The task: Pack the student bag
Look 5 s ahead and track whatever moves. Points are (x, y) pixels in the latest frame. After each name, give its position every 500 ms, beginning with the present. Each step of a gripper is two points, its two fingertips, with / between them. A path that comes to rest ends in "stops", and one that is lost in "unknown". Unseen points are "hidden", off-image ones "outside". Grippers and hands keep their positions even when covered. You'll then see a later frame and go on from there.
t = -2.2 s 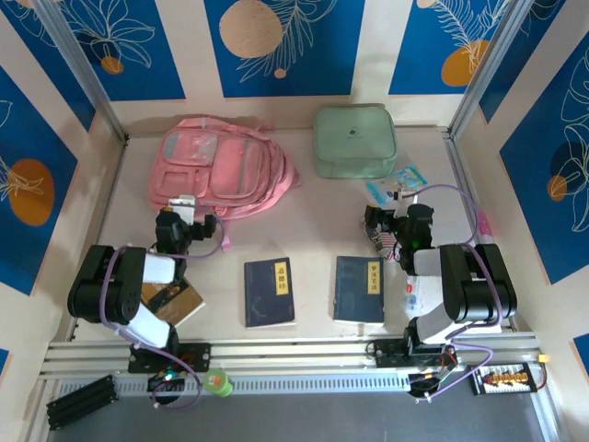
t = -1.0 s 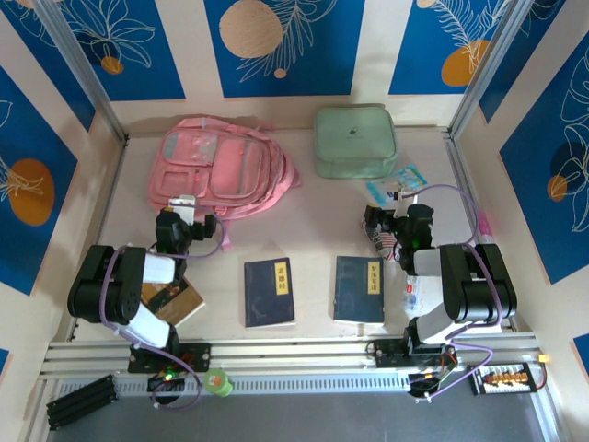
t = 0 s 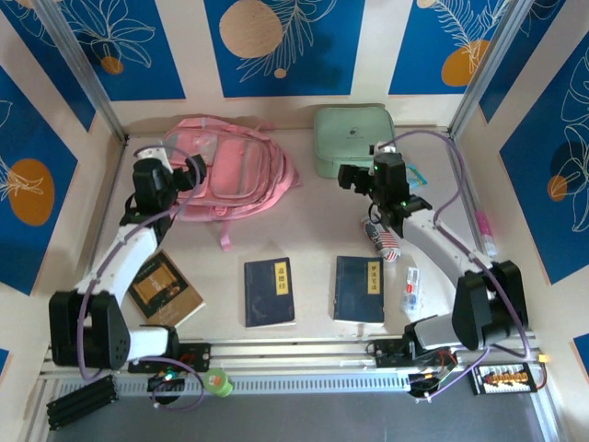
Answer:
pink backpack: (222, 168) (222, 168) (222, 168) (222, 169) (225, 170) (228, 171) (230, 172) (230, 172) (229, 173) (236, 180) (244, 188)
robot's left gripper: (166, 170)/(197, 160) (203, 194)/(228, 180) (200, 212)/(222, 194) (201, 220)/(222, 199) (200, 222)/(222, 202) (197, 204)/(220, 186) (193, 208)/(215, 188) (197, 213)/(219, 193) (201, 217)/(223, 198) (201, 216)/(223, 196) (198, 205)/(220, 187)
robot's right gripper: (349, 169)/(381, 172) (292, 175)/(319, 181) (276, 168)/(296, 174) (280, 175)/(291, 177) (284, 195)/(291, 197) (262, 228)/(272, 230) (293, 179)/(305, 185) (294, 186)/(302, 190) (297, 200)/(304, 203) (298, 202)/(298, 202) (269, 229)/(269, 229)

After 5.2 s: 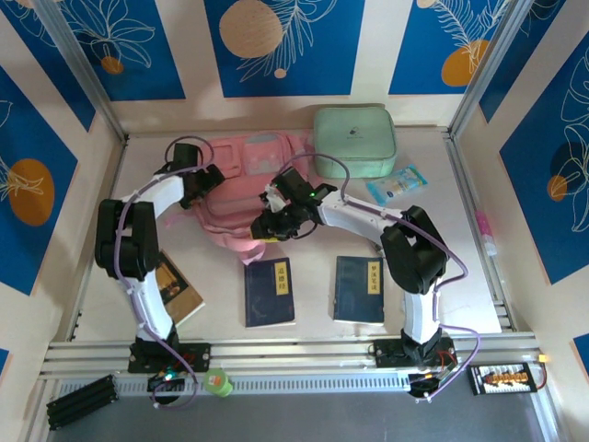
pink backpack: (248, 192) (248, 193) (248, 193) (248, 193) (247, 192) (248, 197) (244, 202) stops
robot's left gripper: (193, 198)/(216, 181) (201, 177)/(231, 172) (261, 196)/(280, 211) (271, 200)/(284, 213) (274, 204)/(279, 210) (270, 202)/(270, 202) (246, 198)/(247, 199) (244, 194)/(244, 195) stops
robot's right gripper: (254, 238)/(262, 238) (288, 203)/(310, 207) (320, 203)/(346, 213) (335, 198)/(358, 212) (337, 197)/(360, 212) (328, 192)/(351, 203) (303, 198)/(314, 198) (287, 206)/(297, 204) (286, 208)/(293, 206) (288, 208)/(292, 207) (290, 204)/(294, 203)

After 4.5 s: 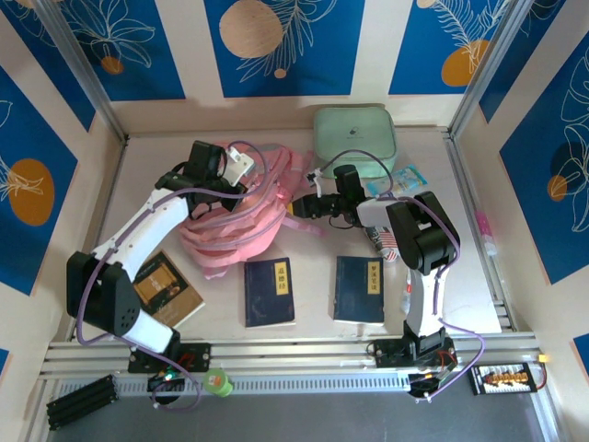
pink backpack: (241, 203) (241, 203) (239, 204) (238, 204) (243, 200) (246, 195) (247, 192) (247, 192) (247, 195) (245, 194) (238, 188)
robot's left gripper: (242, 190)/(243, 191) (243, 190)/(243, 190) (242, 189)/(242, 190) (241, 190)/(241, 191) (247, 190)/(247, 190) (261, 184)/(261, 184) (264, 183)/(264, 184) (263, 184)/(263, 184) (260, 183)/(261, 184) (255, 181)/(262, 183) (219, 198)/(238, 197)
robot's right gripper: (288, 208)/(292, 207) (290, 204)/(294, 203) (287, 207)/(292, 205) (287, 209)/(290, 208) (293, 211)/(294, 211) (275, 235)/(275, 234) (281, 234)/(293, 230) (284, 198)/(295, 209) (279, 202)/(284, 208) (275, 209)/(275, 209) (263, 191)/(263, 191)

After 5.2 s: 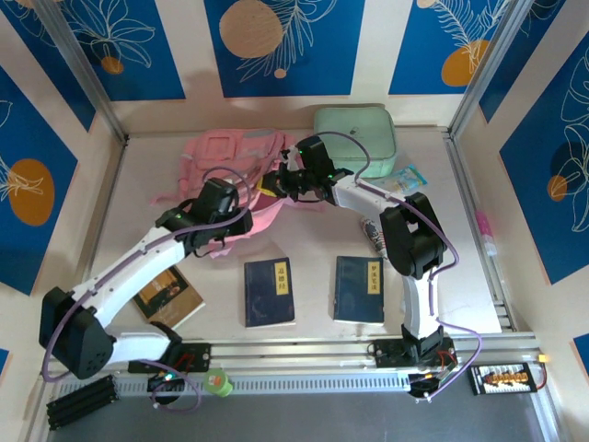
pink backpack: (234, 184) (233, 184) (233, 184) (233, 184) (234, 184) (234, 184) (239, 185) (247, 186) (256, 188) stops
robot's left gripper: (232, 221)/(246, 219) (242, 222)/(253, 220) (242, 219)/(252, 218) (245, 220)/(246, 220) (237, 223)/(244, 222) (241, 223)/(242, 223) (235, 227)/(236, 227) (227, 237)/(227, 237) (246, 232)/(247, 232) (267, 235)/(268, 235) (269, 238)/(270, 239)
robot's right gripper: (259, 187)/(259, 188) (257, 188)/(257, 189) (257, 188)/(257, 188) (258, 187)/(258, 187) (258, 186)/(258, 186) (260, 186)/(260, 186) (277, 188)/(277, 188) (292, 193)/(293, 193) (306, 193)/(323, 209) (288, 217)/(309, 239) (293, 224)/(301, 233)

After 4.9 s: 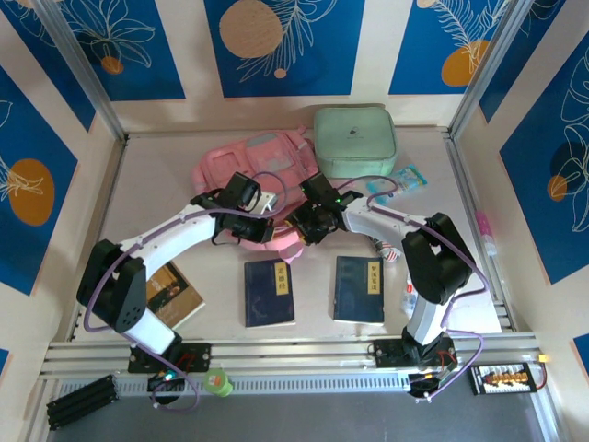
pink backpack: (259, 187) (259, 186) (261, 185) (263, 184) (262, 185) (251, 181) (240, 176) stops
navy book with yellow label: (269, 293) (269, 293) (269, 293) (269, 293) (269, 293) (269, 293) (269, 293) (269, 293) (272, 291) (294, 270) (294, 269)
robot's left gripper: (270, 236)/(271, 236) (255, 241)/(256, 241) (225, 234)/(225, 234) (216, 218)/(216, 218) (203, 209)/(208, 211) (175, 192)/(205, 190) (196, 203)/(223, 192) (209, 222)/(231, 210) (214, 229)/(236, 216) (234, 242)/(259, 233) (264, 271)/(282, 268)
robot's right gripper: (292, 224)/(301, 235) (298, 223)/(303, 228) (304, 219)/(309, 224) (297, 220)/(302, 223) (291, 222)/(297, 225) (261, 216)/(267, 220) (260, 217)/(281, 221) (281, 271)/(304, 267) (285, 279)/(305, 272) (306, 256)/(326, 254) (314, 257)/(326, 259)

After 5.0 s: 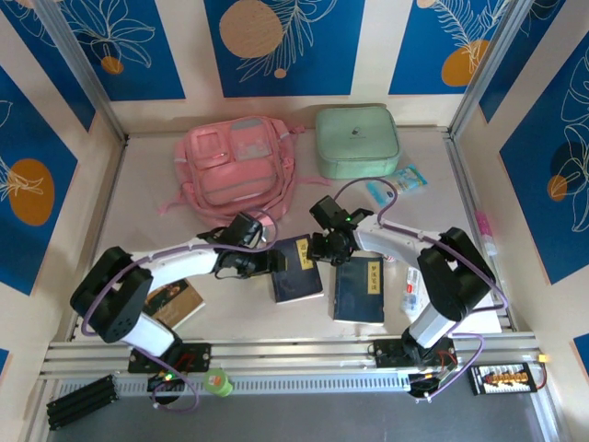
navy book with yellow label: (294, 269) (294, 269) (298, 266) (302, 264) (301, 252) (293, 225) (285, 199) (281, 177) (281, 159) (275, 162) (288, 176)
robot's left gripper: (263, 271)/(282, 267) (270, 271)/(284, 266) (270, 271)/(285, 265) (277, 270)/(288, 265) (290, 258)/(298, 254) (293, 256)/(293, 255) (280, 214)/(281, 214) (266, 176)/(267, 175) (267, 166)/(267, 165) (251, 177)/(253, 167) (217, 205)/(243, 192)
robot's right gripper: (314, 257)/(326, 259) (316, 262)/(324, 264) (315, 263)/(322, 264) (319, 260)/(324, 261) (323, 258)/(327, 259) (325, 257)/(329, 258) (320, 219)/(339, 228) (303, 190)/(310, 212) (294, 166)/(295, 182) (286, 169)/(286, 171) (307, 185)/(307, 187)

